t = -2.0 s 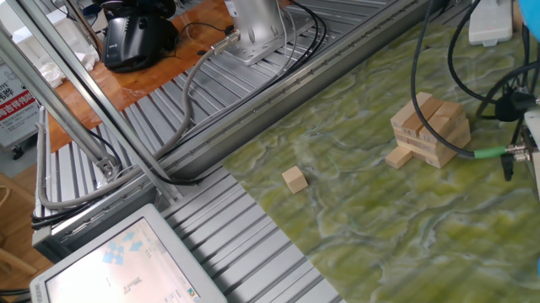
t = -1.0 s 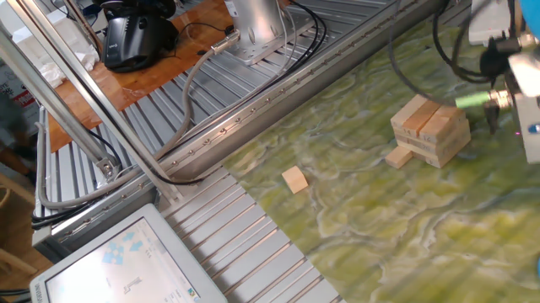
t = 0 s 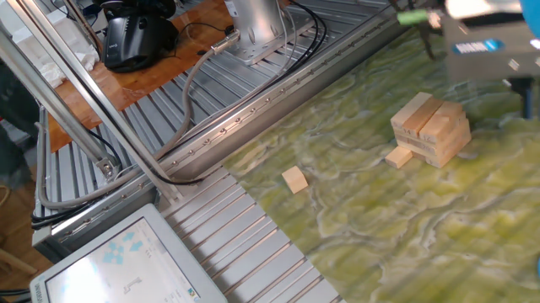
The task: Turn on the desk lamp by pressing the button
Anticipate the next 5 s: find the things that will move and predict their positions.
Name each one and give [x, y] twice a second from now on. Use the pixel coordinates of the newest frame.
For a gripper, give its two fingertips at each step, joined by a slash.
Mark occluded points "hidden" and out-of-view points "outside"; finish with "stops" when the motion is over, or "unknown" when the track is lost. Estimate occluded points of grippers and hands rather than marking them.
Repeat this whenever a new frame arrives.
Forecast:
black two-finger robot gripper: [527, 119]/[538, 117] [505, 91]/[518, 92] [499, 89]/[513, 90] [499, 94]/[512, 95] [499, 98]/[512, 98] [497, 99]/[511, 100] [495, 98]/[509, 100] stops

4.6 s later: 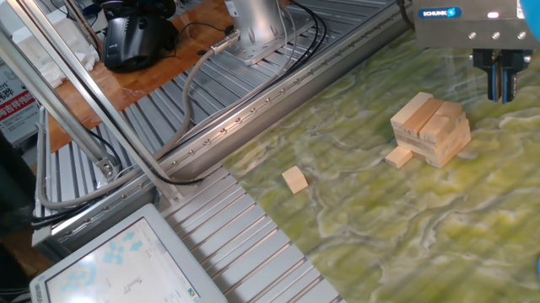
black two-finger robot gripper: [494, 101]/[506, 103] [493, 100]/[506, 102] [492, 100]/[505, 101] [492, 99]/[505, 100] [495, 95]/[508, 96] [495, 91]/[508, 92] [491, 93]/[504, 94] [489, 93]/[502, 94] [487, 93]/[500, 94] [484, 92]/[496, 94] [477, 90]/[490, 92]

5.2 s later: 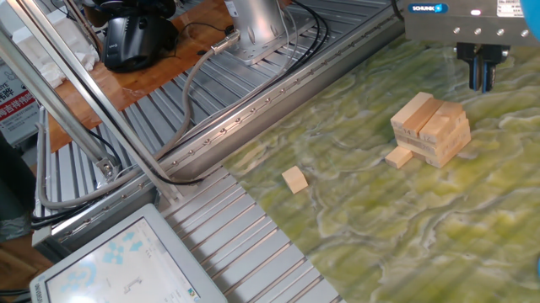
black two-finger robot gripper: [474, 89]/[487, 91] [471, 88]/[483, 90] [471, 86]/[483, 89] [474, 85]/[486, 86] [476, 83]/[489, 85] [476, 84]/[488, 85] [475, 83]/[486, 85] [472, 81]/[484, 82] [472, 76]/[483, 77] [476, 74]/[488, 76] [480, 76]/[492, 77]

